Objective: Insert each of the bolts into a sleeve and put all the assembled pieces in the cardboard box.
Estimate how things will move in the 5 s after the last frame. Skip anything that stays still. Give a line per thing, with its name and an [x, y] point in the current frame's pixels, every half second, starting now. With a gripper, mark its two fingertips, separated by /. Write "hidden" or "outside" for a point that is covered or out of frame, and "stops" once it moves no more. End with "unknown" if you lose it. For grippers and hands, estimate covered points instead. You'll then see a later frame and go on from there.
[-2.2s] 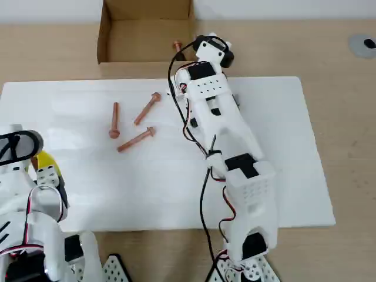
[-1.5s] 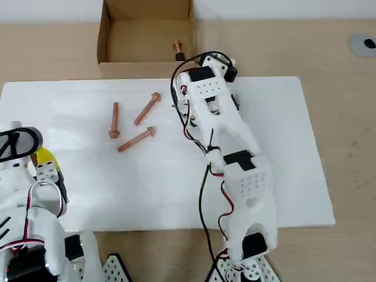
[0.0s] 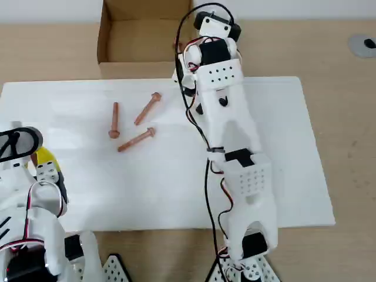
copper-coloured bolt: [34, 160] [31, 156] [29, 152] [26, 142] [25, 139] [59, 129] [93, 123] [107, 128] [111, 143] [119, 152] [119, 155]
black sleeve: [192, 90] [196, 60] [199, 29] [215, 18] [214, 93] [207, 134] [167, 160] [142, 169] stops
left gripper: [38, 146]/[29, 149] [35, 144]/[27, 146] [33, 141]/[24, 144] [31, 130]/[22, 134] [29, 126]/[21, 131] [65, 116]/[53, 122] [97, 110]/[84, 115] [108, 114]/[95, 120] [112, 127]/[99, 133] [121, 136]/[106, 141] [122, 139]/[107, 143]
right gripper: [186, 92]/[199, 88] [189, 64]/[202, 59] [193, 36]/[206, 30] [206, 25]/[223, 18] [205, 101]/[222, 93] [199, 140]/[215, 134] [160, 165]/[173, 155] [137, 174]/[148, 161] stops

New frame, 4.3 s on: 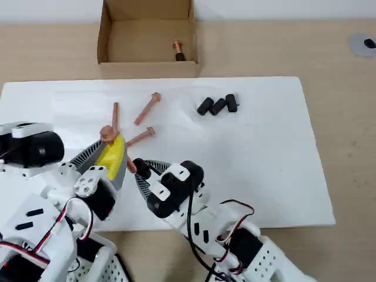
copper-coloured bolt: [119, 150] [119, 155] [120, 155] [124, 153] [128, 151] [132, 149] [129, 145] [130, 144] [135, 149] [136, 159] [148, 154]
black sleeve: [141, 169] [141, 169] [141, 169] [142, 169] [142, 169] [143, 169] [142, 169] [143, 170] [144, 171] [145, 170] [154, 158]
left gripper: [120, 133]/[106, 139] [122, 139]/[107, 143] [122, 139]/[107, 143] [126, 138]/[112, 141] [130, 136]/[116, 139] [135, 135]/[120, 137] [132, 130]/[118, 133] [133, 128]/[119, 131] [139, 135]/[125, 137] [142, 146]/[127, 146] [131, 151]/[117, 151]
right gripper: [135, 173]/[147, 160] [135, 173]/[147, 160] [135, 173]/[147, 160] [136, 174]/[147, 160] [136, 174]/[147, 160] [136, 175]/[147, 160] [136, 174]/[147, 161] [136, 174]/[147, 161] [137, 176]/[148, 162] [138, 175]/[149, 161] [148, 161]/[159, 148]

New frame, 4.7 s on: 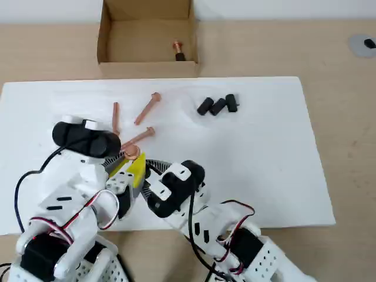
copper-coloured bolt: [137, 164] [156, 147] [175, 130] [174, 72] hidden hidden hidden hidden hidden [169, 56] [169, 56]
black sleeve: [145, 170] [161, 150] [176, 131] [174, 73] hidden hidden hidden hidden hidden [170, 58] [170, 58]
assembled bolt and sleeve: [179, 52] [179, 52] [179, 52] hidden hidden hidden hidden hidden [166, 53] [156, 53] [157, 53]
left gripper: [143, 152]/[128, 152] [123, 150]/[110, 151] [103, 148]/[93, 149] [97, 147]/[88, 149] [96, 147]/[87, 149] [96, 148]/[88, 150] [97, 150]/[89, 151] [98, 151]/[89, 153] [97, 152]/[88, 153] [95, 139]/[85, 139] [105, 128]/[90, 128]
right gripper: [139, 175]/[149, 160] [153, 152]/[166, 140] [168, 130]/[183, 121] [166, 73]/[181, 66] [165, 31]/[180, 26] [169, 30]/[183, 26] [174, 45]/[187, 41] [177, 56]/[192, 53] [180, 51]/[198, 47] [198, 48]/[216, 45] [254, 46]/[271, 45]

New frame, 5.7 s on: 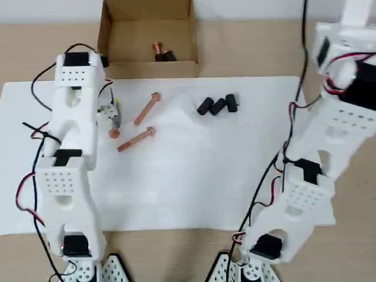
copper-coloured bolt: [147, 109] [147, 109] [148, 108] [149, 106] [148, 106] [145, 104] [136, 72] [119, 92] [99, 118] [88, 134] [83, 145]
left gripper: [117, 113]/[98, 113] [135, 101]/[112, 99] [147, 99]/[126, 96] [158, 99]/[139, 96] [157, 105]/[142, 99] [149, 102]/[142, 100] [141, 68]/[133, 66] [125, 88]/[115, 87] [106, 115]/[95, 115] [95, 130]/[84, 129] [90, 139]/[79, 137]
right gripper: [331, 42]/[347, 45] [349, 54]/[365, 58] [329, 65]/[346, 69] [302, 76]/[320, 78] [295, 86]/[313, 88] [290, 94]/[308, 95] [250, 96]/[268, 94] [231, 94]/[249, 92] [222, 101]/[242, 98] [221, 106]/[241, 103] [220, 106]/[241, 103]

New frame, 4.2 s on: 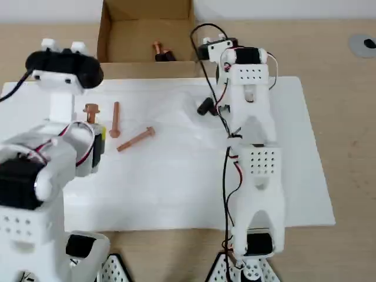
copper-coloured bolt: [90, 128] [86, 138] [82, 146] [81, 149] [84, 147] [86, 144] [96, 144] [108, 145] [119, 146] stops
black sleeve: [231, 103] [231, 104] [233, 104] [236, 105] hidden hidden hidden hidden [139, 178] stops
left gripper: [99, 125]/[87, 124] [93, 133]/[82, 132] [90, 140]/[78, 139] [89, 143]/[76, 143] [91, 141]/[79, 140] [93, 139]/[82, 138] [102, 138]/[91, 137] [113, 137]/[102, 135] [124, 135]/[112, 134] stops
right gripper: [222, 105]/[241, 102] [221, 106]/[241, 103] [223, 106]/[241, 104] [230, 106]/[243, 104] [233, 109]/[246, 106] [236, 111]/[250, 108] [208, 131]/[222, 124] [173, 155]/[186, 144] [137, 179]/[150, 163] [130, 183]/[143, 167] [129, 182]/[143, 166]

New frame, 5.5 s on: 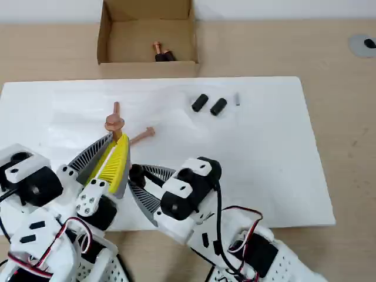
copper-coloured bolt: [122, 145] [131, 149] [131, 152] [132, 160] [135, 176] [138, 192] [139, 198] [139, 198] [139, 198] [141, 196] [138, 195]
black sleeve: [137, 176] [139, 178] [138, 179] [138, 179] [137, 178] [137, 176] [158, 154] [186, 133] stops
left gripper: [125, 133]/[112, 132] [136, 139]/[123, 137] [135, 141]/[123, 139] [130, 141]/[119, 139] [117, 135]/[109, 134] [103, 130]/[99, 130] [101, 140]/[91, 141] [131, 158]/[120, 158] [142, 184]/[126, 182] [147, 185]/[131, 183] [144, 186]/[133, 184]
right gripper: [128, 182]/[142, 165] [130, 184]/[142, 166] [131, 187]/[142, 167] [130, 187]/[142, 167] [129, 184]/[142, 167] [128, 181]/[142, 166] [149, 158]/[163, 147] [177, 133]/[194, 127] stops

